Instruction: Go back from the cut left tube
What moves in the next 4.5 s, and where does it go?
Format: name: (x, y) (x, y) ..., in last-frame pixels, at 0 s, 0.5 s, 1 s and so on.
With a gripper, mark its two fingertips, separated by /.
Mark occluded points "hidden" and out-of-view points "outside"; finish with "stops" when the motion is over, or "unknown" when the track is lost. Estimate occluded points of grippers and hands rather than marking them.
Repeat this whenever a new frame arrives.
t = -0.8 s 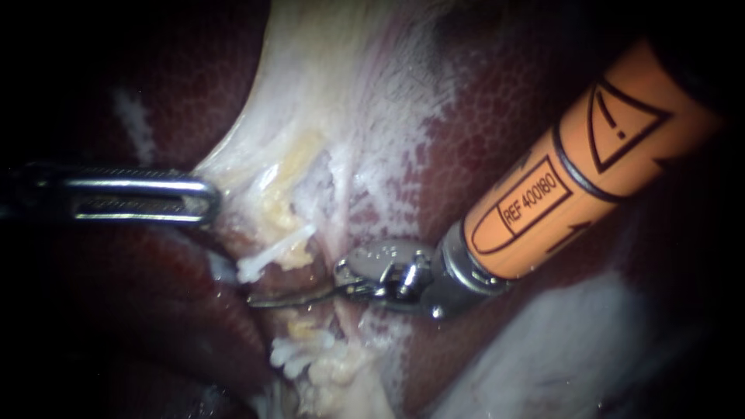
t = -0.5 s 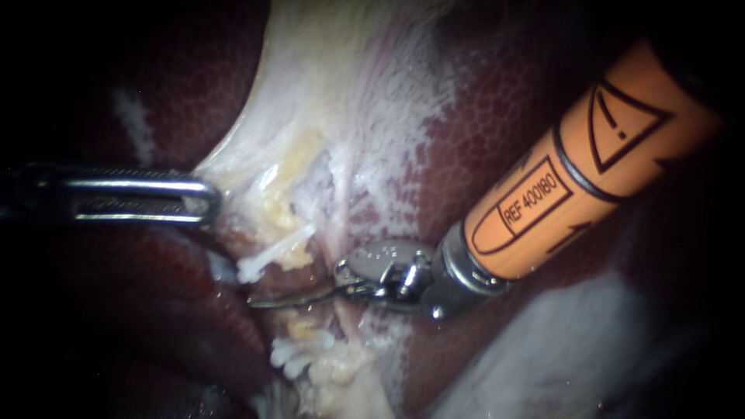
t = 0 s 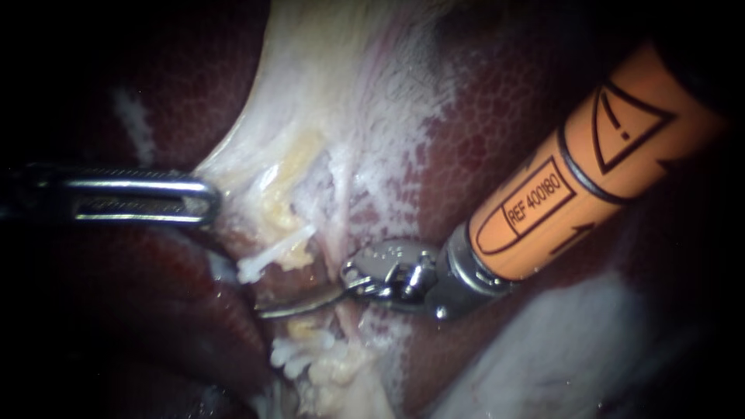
pale gallbladder with clipped duct: (312, 119) (312, 119) (312, 119) (312, 119) (312, 119) (312, 119) (315, 118) (321, 117) (330, 116) (339, 115)
left gripper: (218, 196)/(214, 213) (218, 196)/(214, 213) (218, 196)/(214, 213) (218, 196)/(214, 213) (218, 196)/(215, 213) (220, 194)/(216, 212) (223, 194)/(220, 211) (237, 198)/(233, 215) (262, 206)/(258, 222) (287, 214)/(283, 229)
right gripper: (257, 312)/(260, 315) (267, 322)/(271, 336) (304, 296)/(321, 331) (373, 261)/(402, 308) (427, 234)/(458, 292) (432, 215)/(454, 287) (435, 203)/(453, 280) (444, 197)/(462, 276) (447, 195)/(465, 273) (451, 192)/(469, 271)

